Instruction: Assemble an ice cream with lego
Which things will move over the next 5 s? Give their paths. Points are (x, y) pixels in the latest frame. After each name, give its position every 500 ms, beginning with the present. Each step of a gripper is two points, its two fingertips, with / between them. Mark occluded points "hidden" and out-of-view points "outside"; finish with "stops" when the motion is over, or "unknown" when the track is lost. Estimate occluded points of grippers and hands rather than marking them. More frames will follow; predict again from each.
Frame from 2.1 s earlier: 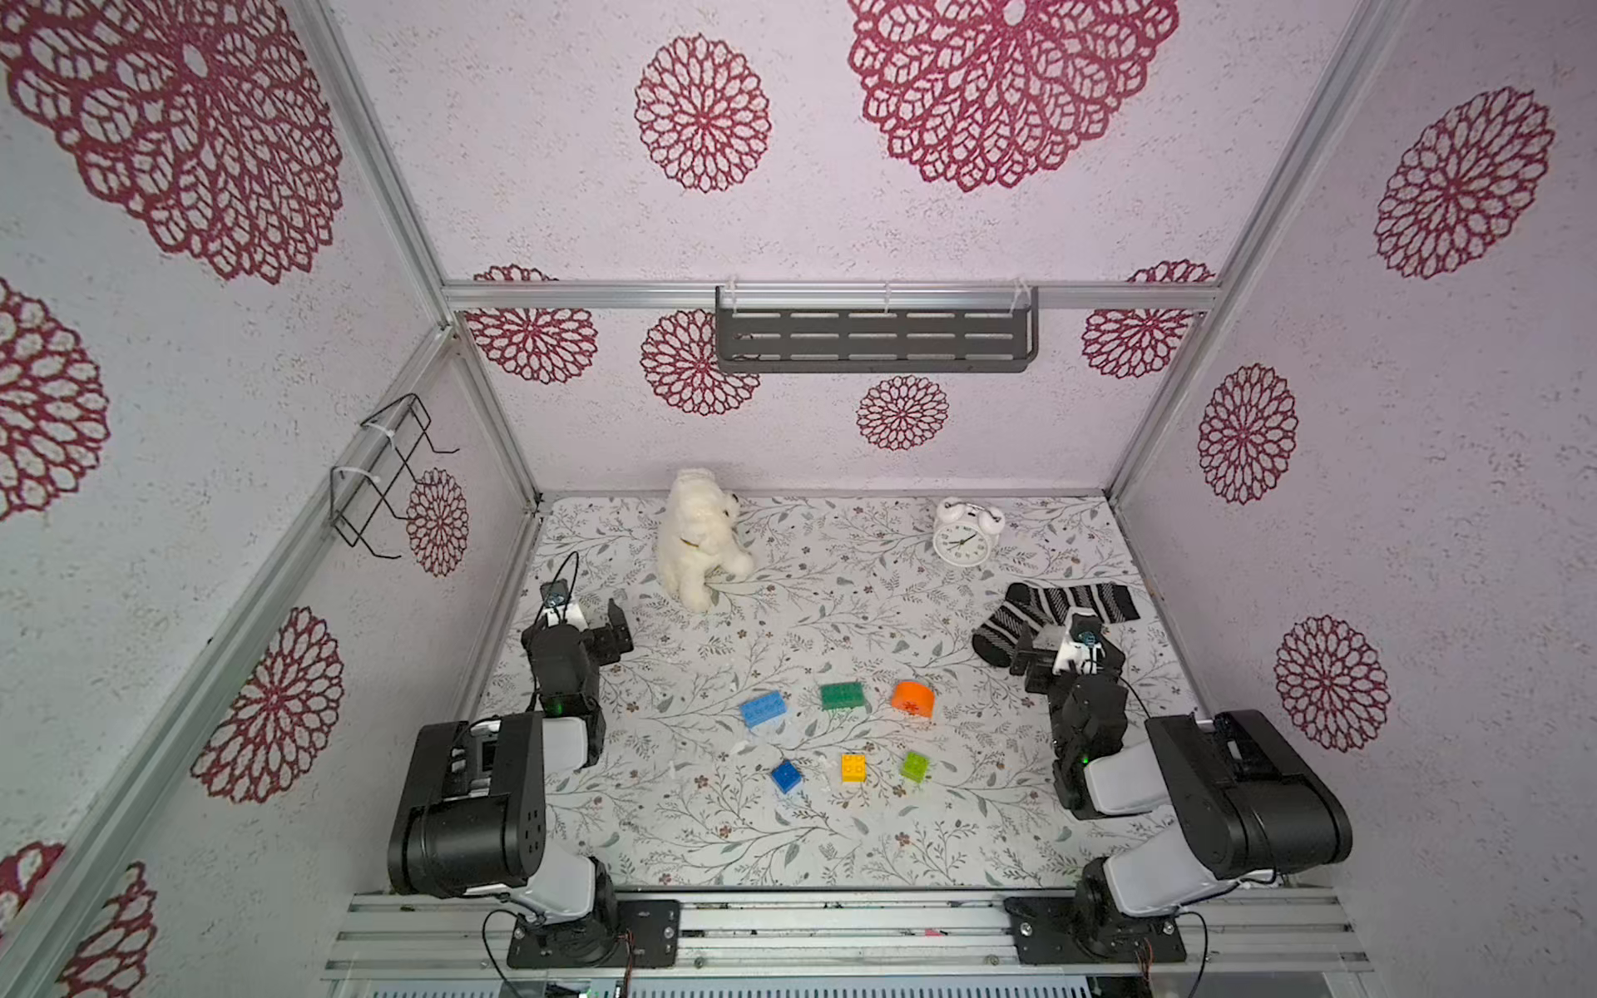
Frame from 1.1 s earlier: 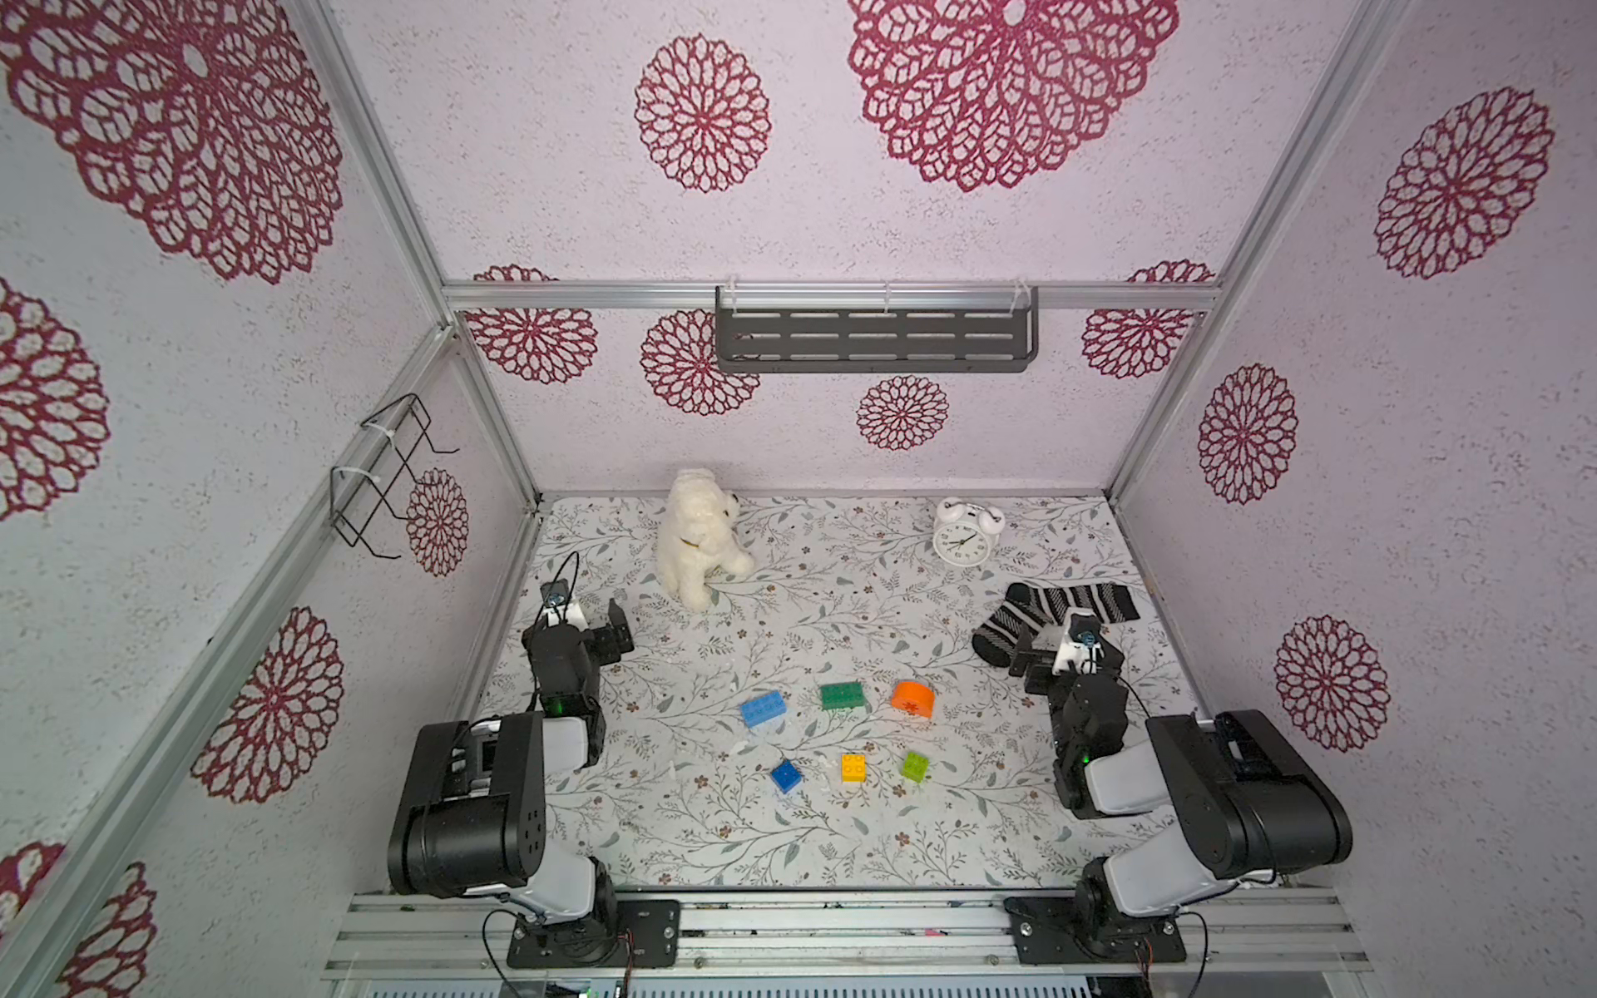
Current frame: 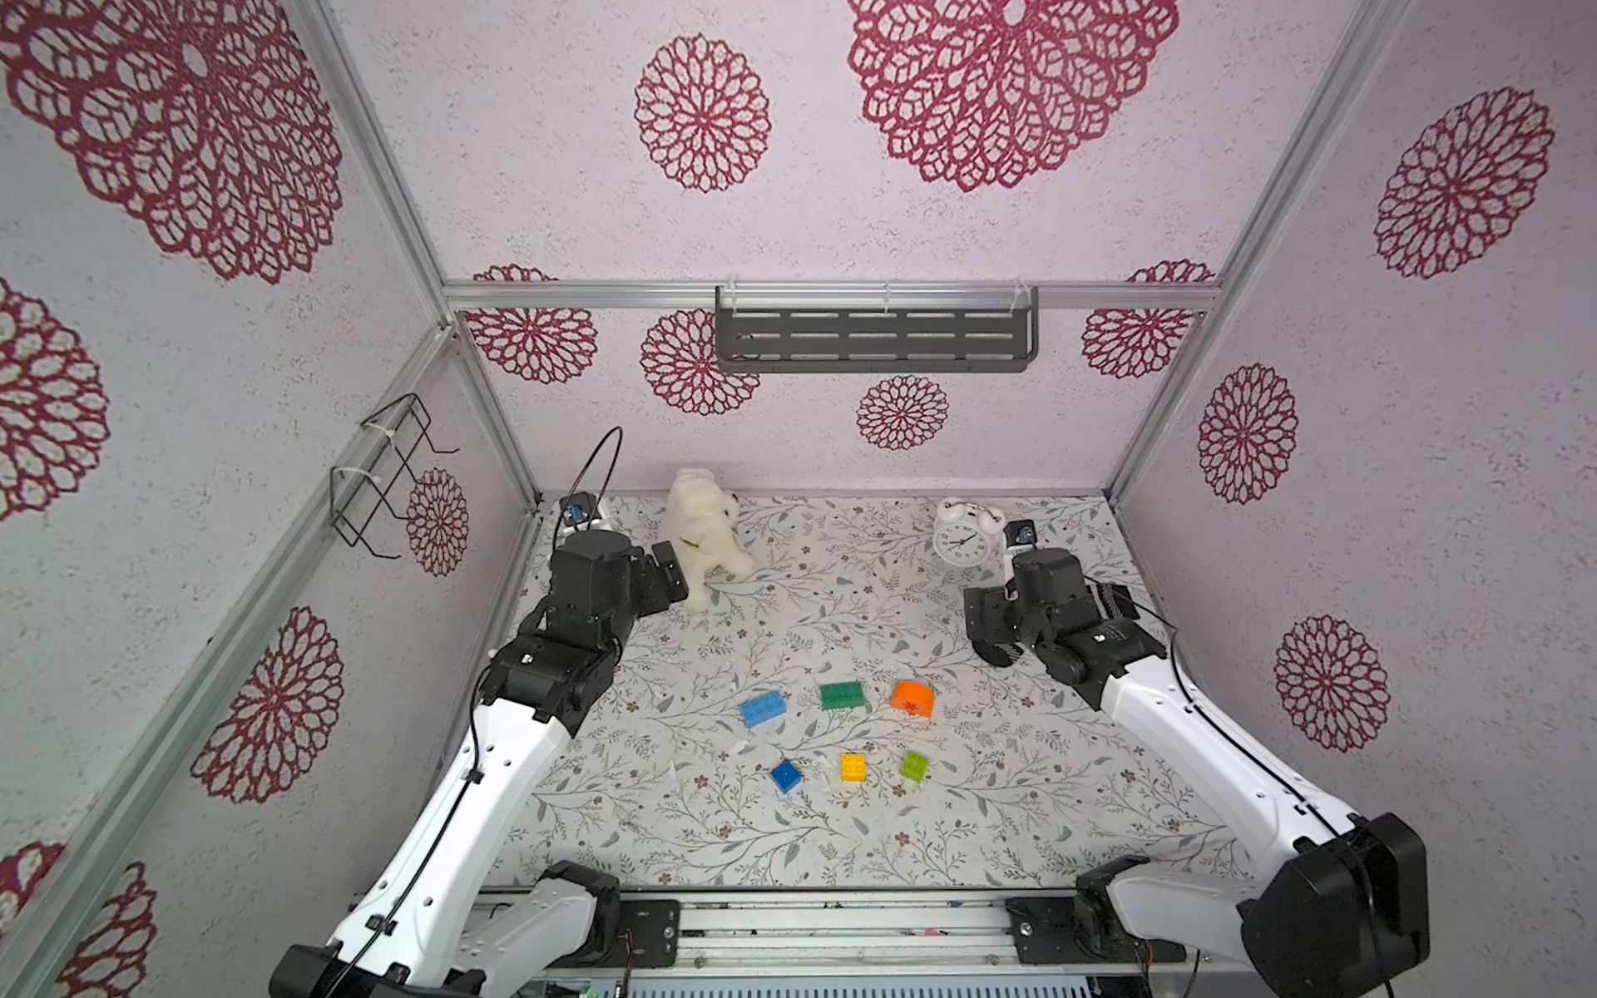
robot's left gripper: (599, 570)/(669, 549) (648, 648)/(715, 624) (666, 685)/(730, 661) (694, 703)/(758, 686) stops
robot's right gripper: (970, 600)/(1035, 592) (925, 659)/(984, 643) (896, 711)/(943, 687) (882, 733)/(927, 705) (882, 757)/(918, 713) (888, 769)/(917, 727) (893, 783)/(915, 751) stops

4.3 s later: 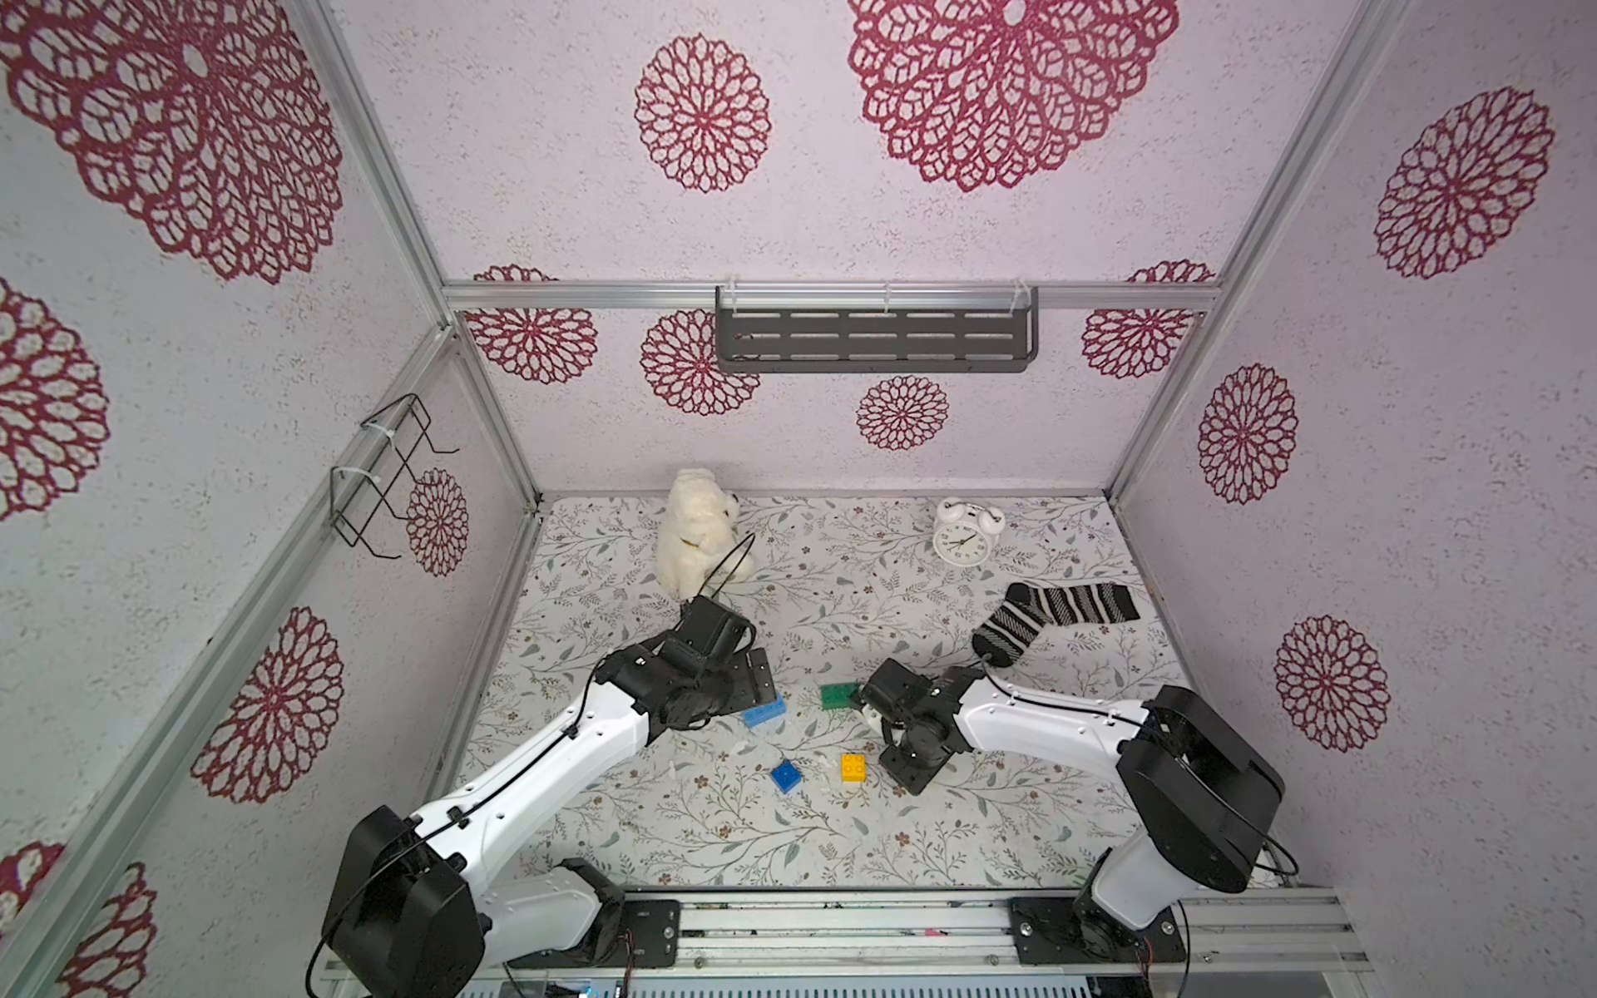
robot's left gripper: (705, 699)/(769, 680) (705, 699)/(769, 680) (707, 699)/(770, 681) (707, 700)/(770, 682) (697, 697)/(761, 680) (679, 694)/(741, 673) stops
robot's right gripper: (899, 779)/(916, 759) (901, 778)/(920, 756) (902, 778)/(920, 758) (903, 777)/(917, 761) (870, 767)/(878, 747) (853, 768)/(852, 745) stops

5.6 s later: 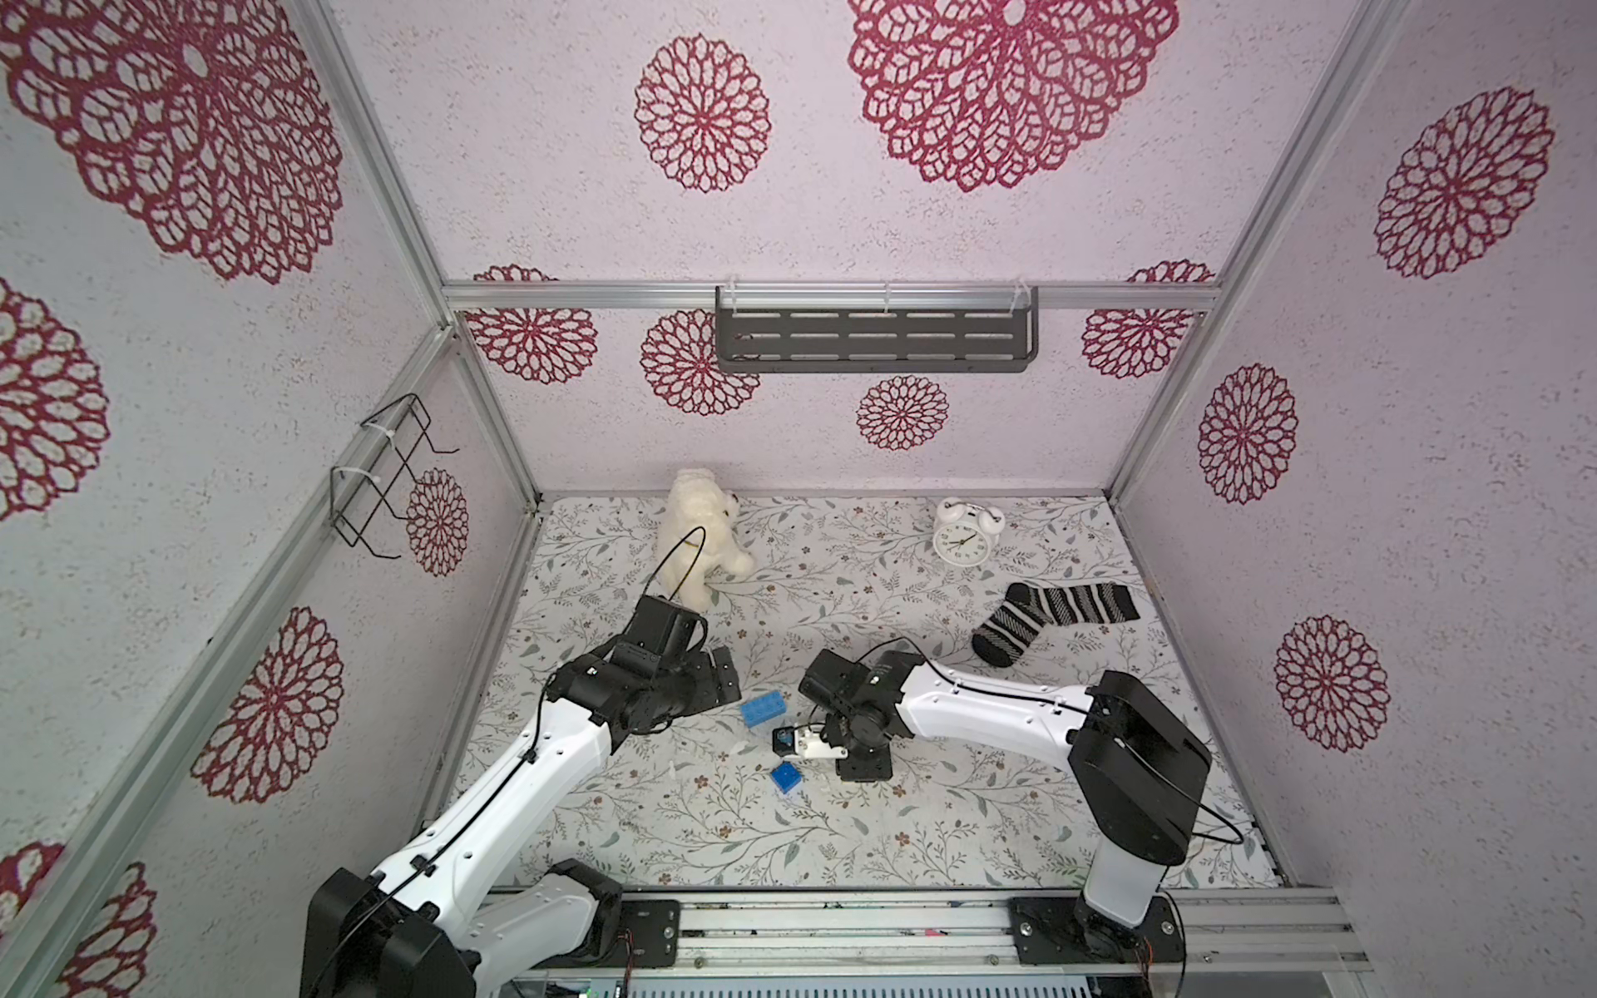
robot's left gripper: (673, 699)/(735, 678) (674, 699)/(736, 678) (676, 700)/(738, 679) (676, 700)/(738, 679) (676, 700)/(738, 680) (675, 703)/(737, 683) (698, 707)/(764, 705) (746, 715)/(804, 739) (775, 746)/(811, 776) stops
robot's right gripper: (852, 770)/(851, 748) (852, 770)/(850, 748) (852, 770)/(850, 748) (852, 771)/(850, 749) (851, 774)/(849, 748) (849, 784)/(846, 738) (837, 752)/(842, 697) (863, 690)/(895, 650) (890, 681)/(928, 647) (903, 687)/(941, 653) (913, 695)/(949, 661)

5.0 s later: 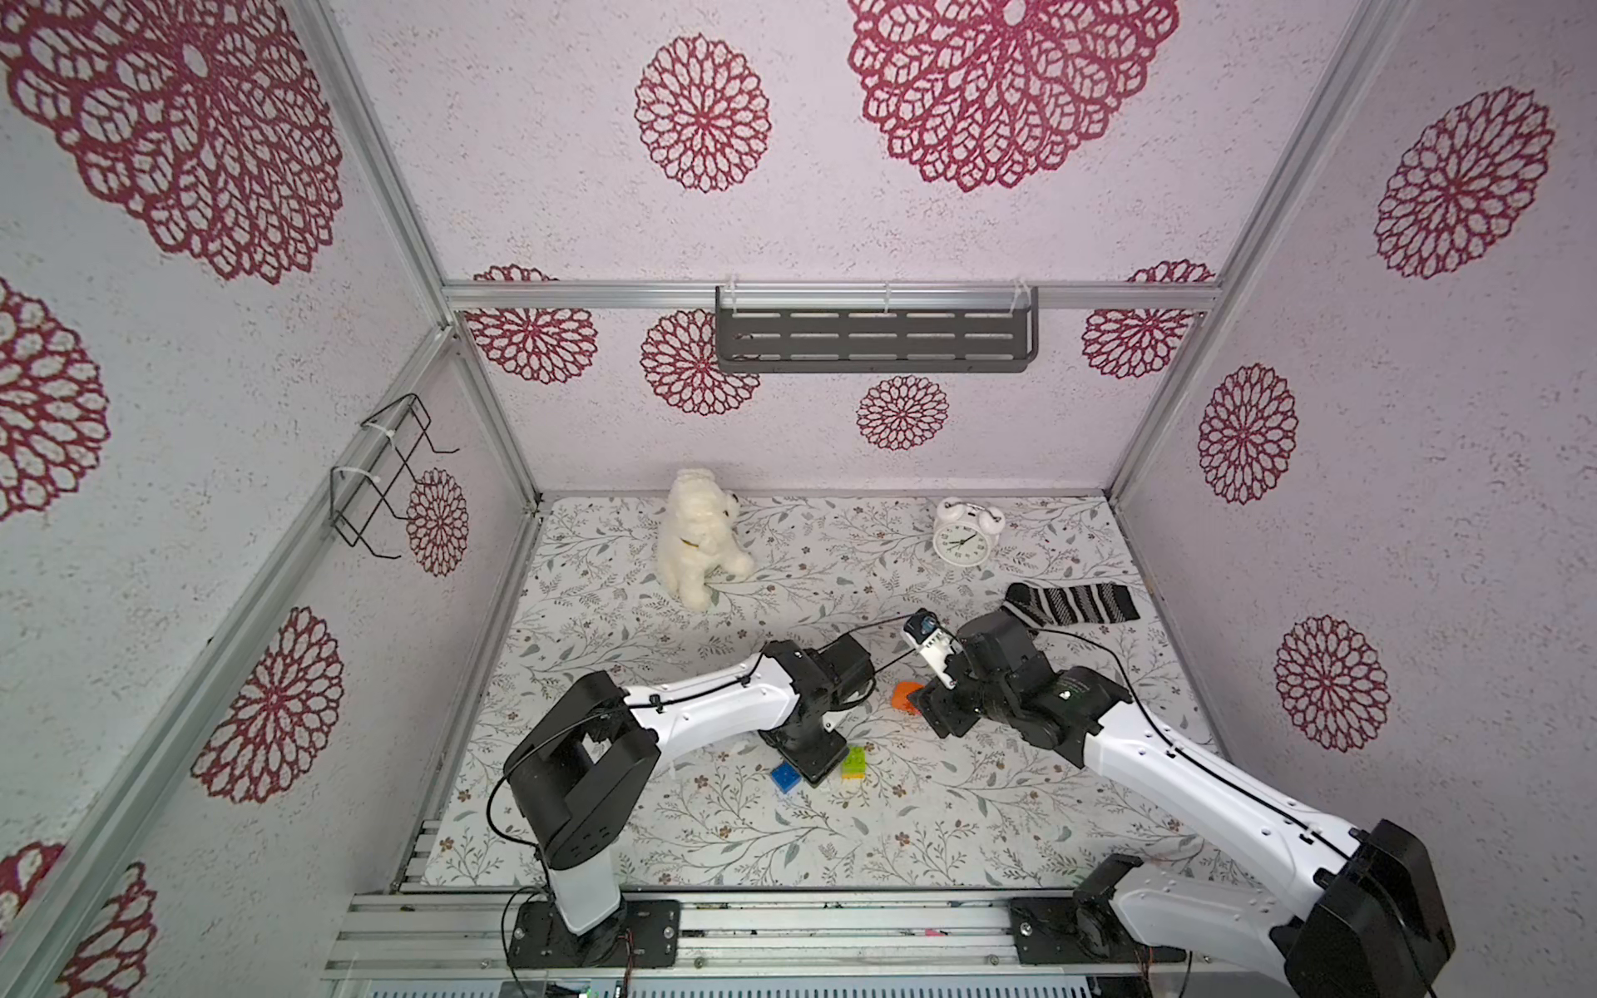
robot's left gripper: (786, 746)/(818, 775) (786, 746)/(819, 773) (739, 752)/(777, 773) (739, 762)/(778, 783) (739, 761)/(777, 780) (743, 761)/(775, 778) (745, 762)/(773, 778) (749, 761)/(772, 775) (751, 763)/(771, 774) (763, 743)/(783, 756) (794, 707)/(812, 724)
robot's right gripper: (913, 695)/(949, 661) (902, 718)/(929, 679) (882, 731)/(901, 689) (890, 719)/(913, 678) (892, 717)/(916, 676) (893, 715)/(918, 675) (893, 714)/(919, 674) (893, 714)/(919, 674) (894, 713)/(921, 673) (898, 707)/(927, 668) (935, 671)/(975, 643)

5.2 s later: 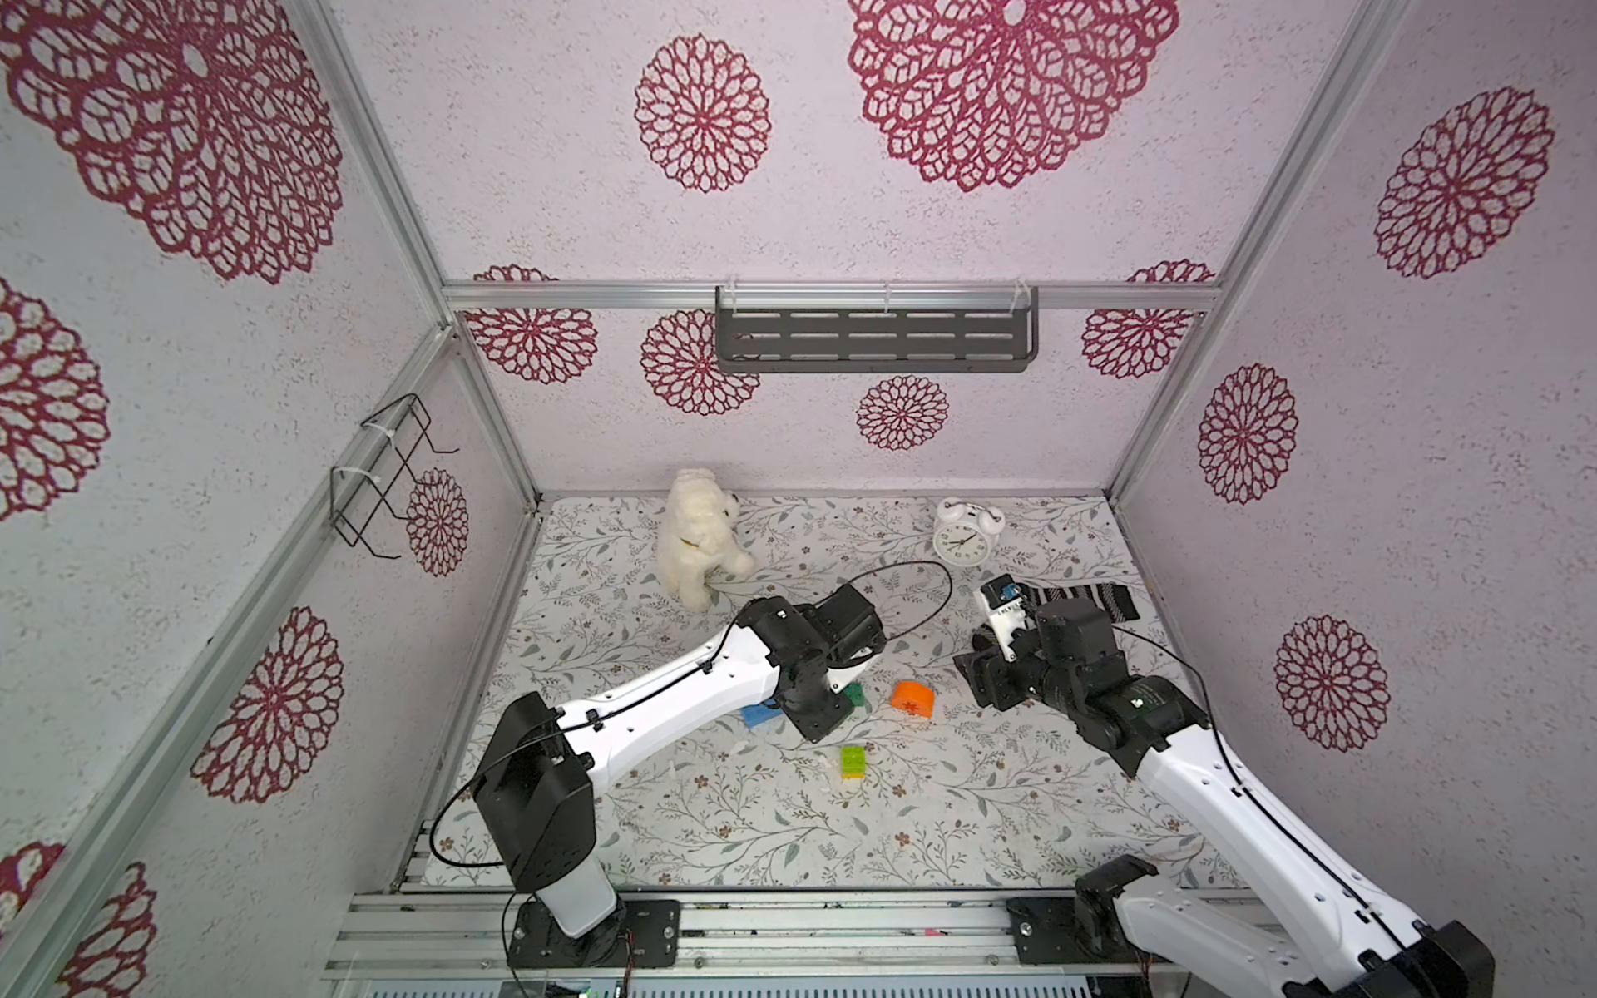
robot's left gripper: (809, 706)/(825, 726) (843, 720)/(854, 744) (849, 738)/(854, 763) stops
robot's right gripper: (957, 660)/(1000, 639) (992, 647)/(1041, 635) (1010, 645)/(1060, 639) stops

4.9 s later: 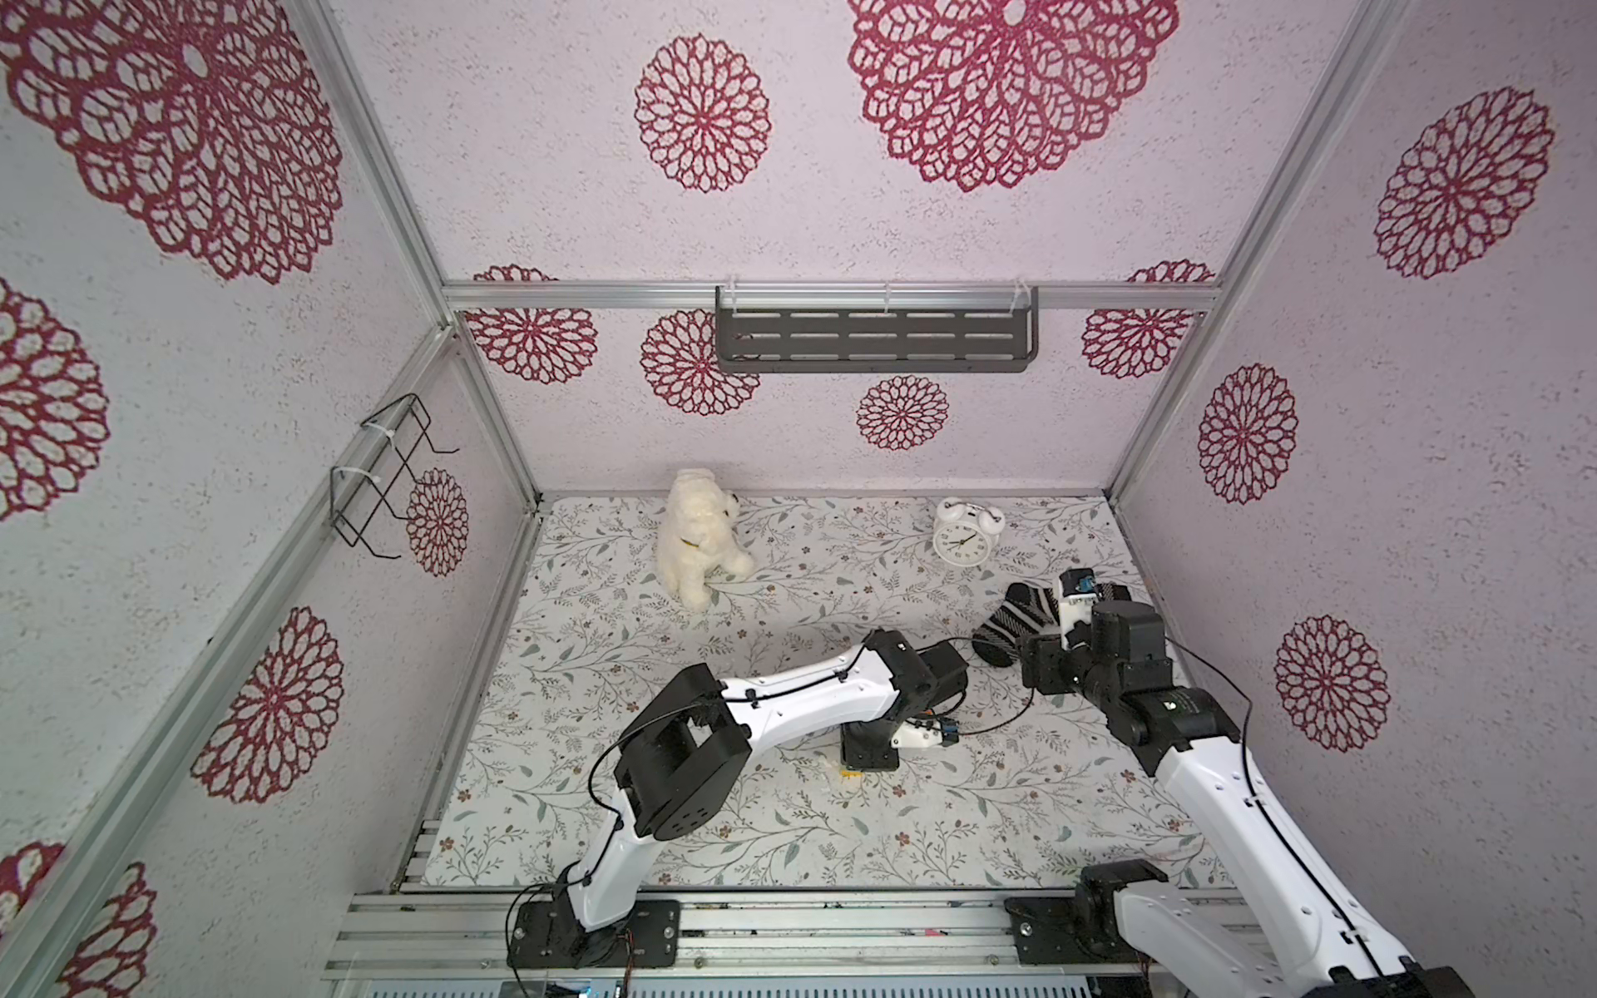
robot's left gripper: (856, 743)/(858, 767) (853, 741)/(856, 773) (856, 725)/(859, 759) (860, 706)/(865, 743) (788, 649)/(819, 686) (678, 609)/(751, 625) (644, 607)/(717, 611) stops
robot's right gripper: (1019, 643)/(1070, 639) (1019, 642)/(1071, 639) (1019, 642)/(1071, 639) (1018, 642)/(1070, 638) (970, 644)/(1016, 631) (891, 660)/(917, 621) (859, 686)/(854, 641) (843, 706)/(832, 664) (841, 713)/(832, 673) stops

